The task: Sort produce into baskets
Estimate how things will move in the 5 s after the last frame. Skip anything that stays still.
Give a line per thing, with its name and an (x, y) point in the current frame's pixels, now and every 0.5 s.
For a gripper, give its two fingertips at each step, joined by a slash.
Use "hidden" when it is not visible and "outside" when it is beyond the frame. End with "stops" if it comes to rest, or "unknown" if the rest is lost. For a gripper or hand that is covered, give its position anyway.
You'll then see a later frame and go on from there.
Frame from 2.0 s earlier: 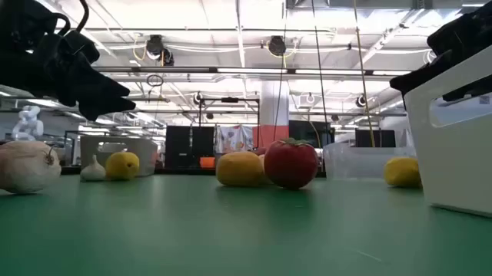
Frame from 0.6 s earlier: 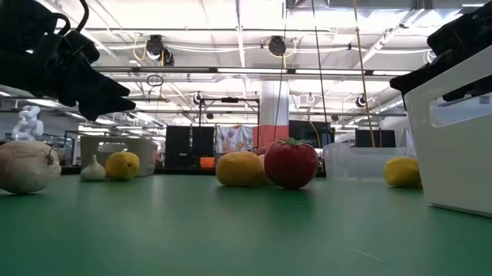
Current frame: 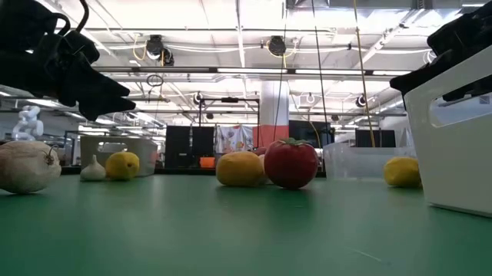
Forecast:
robot's left gripper: (134, 108)/(127, 95) (134, 108)/(127, 95) (134, 108)/(127, 95) (136, 100)/(130, 84) (137, 91)/(135, 63) (132, 24)/outside outside (241, 24)/(231, 9) (246, 114)/(235, 108) (244, 160)/(233, 162) (245, 173)/(234, 176)
robot's right gripper: (390, 84)/(390, 84) (390, 84)/(390, 84) (390, 84)/(390, 84) (387, 73)/(387, 73) (386, 42)/(386, 42) (365, 9)/(363, 12) outside outside outside outside outside

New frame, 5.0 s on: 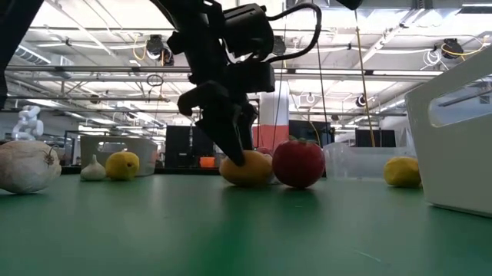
large orange-yellow lemon: (247, 168) (247, 168) (244, 168) (237, 153) (210, 101) (153, 110) (121, 134) hidden hidden hidden hidden
robot's left gripper: (245, 173)/(234, 176) (245, 173)/(234, 176) (243, 175)/(230, 178) (238, 164)/(230, 165) (212, 100)/(210, 95) (144, 115)/(154, 113) (116, 142)/(132, 141) (107, 143)/(129, 142) (125, 133)/(144, 129) (145, 101)/(157, 83) (131, 51)/(137, 16)
robot's right gripper: outside outside outside outside outside outside outside outside outside (294, 3)/(294, 3) (294, 24)/(294, 24)

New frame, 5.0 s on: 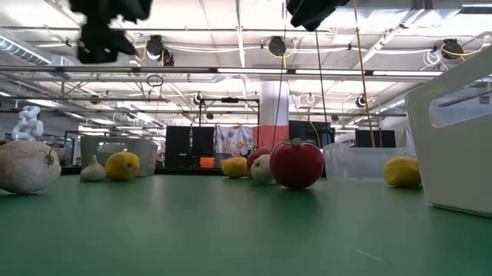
yellow lemon: hidden hidden hidden hidden hidden hidden hidden hidden hidden (95, 64) (109, 92)
robot's left gripper: (131, 51)/(137, 16) outside outside outside outside outside outside outside outside (91, 77)/(110, 67) (122, 105)/(138, 105)
robot's right gripper: (294, 24)/(294, 24) outside outside outside outside outside outside outside outside outside outside

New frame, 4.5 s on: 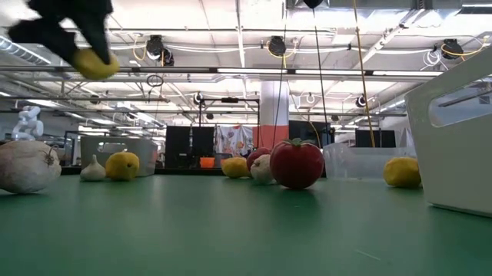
yellow lemon: (95, 64) (109, 92) (122, 119) (132, 142) hidden hidden hidden hidden hidden hidden hidden
robot's left gripper: (91, 77)/(110, 67) (122, 105)/(138, 105) (128, 136)/(143, 137) (125, 145)/(141, 148) (124, 141)/(145, 144) (167, 105)/(184, 97) (218, 109)/(233, 95) (291, 91)/(309, 70) (290, 101)/(309, 90) (238, 80)/(249, 72) (223, 90)/(232, 80)
robot's right gripper: outside outside outside outside outside (345, 4)/(345, 4) (392, 46)/(392, 47) (389, 67)/(397, 70) (395, 76)/(410, 87) (385, 125)/(407, 133) (384, 154)/(409, 158)

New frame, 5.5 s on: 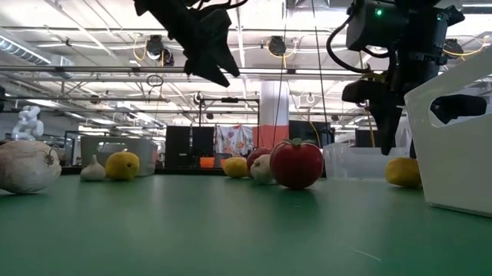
yellow lemon: (406, 172) (402, 172) (399, 172) (394, 172) (388, 171) (347, 106) (296, 18) hidden (274, 0) (269, 1) (264, 2)
robot's left gripper: (229, 85)/(238, 74) (230, 84)/(240, 72) (230, 84)/(240, 72) (229, 85)/(240, 73) (228, 85)/(240, 74) (239, 74)/(240, 55) outside outside outside outside outside
robot's right gripper: (387, 154)/(412, 157) (401, 157)/(426, 157) (385, 154)/(407, 156) (378, 168)/(409, 167) (381, 178)/(404, 175) (330, 124)/(344, 131) outside/(294, 19) outside outside outside/(265, 9) outside/(266, 9)

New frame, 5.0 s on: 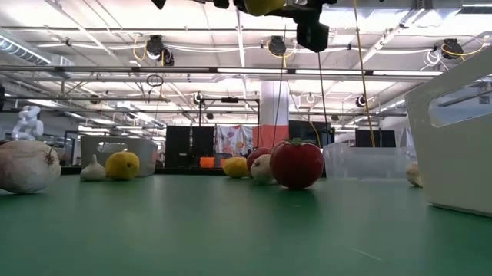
yellow lemon: (264, 2) (233, 25) (203, 49) (154, 87) (127, 121) (123, 129) hidden hidden hidden hidden hidden
robot's left gripper: outside outside (231, 27)/(225, 21) (157, 95)/(159, 94) (128, 127)/(134, 128) (129, 132)/(136, 134) (139, 132)/(149, 132) (201, 114)/(203, 111) (233, 139)/(230, 142) (248, 150)/(242, 156) (237, 167)/(229, 173)
robot's right gripper: outside/(266, 9) outside/(268, 6) outside/(273, 15) (277, 7)/(279, 34) (279, 10)/(281, 37) (278, 13)/(281, 40) (284, 23)/(287, 48) (291, 21)/(294, 48) (293, 12)/(299, 42) (300, 4)/(307, 36) (305, 4)/(313, 36)

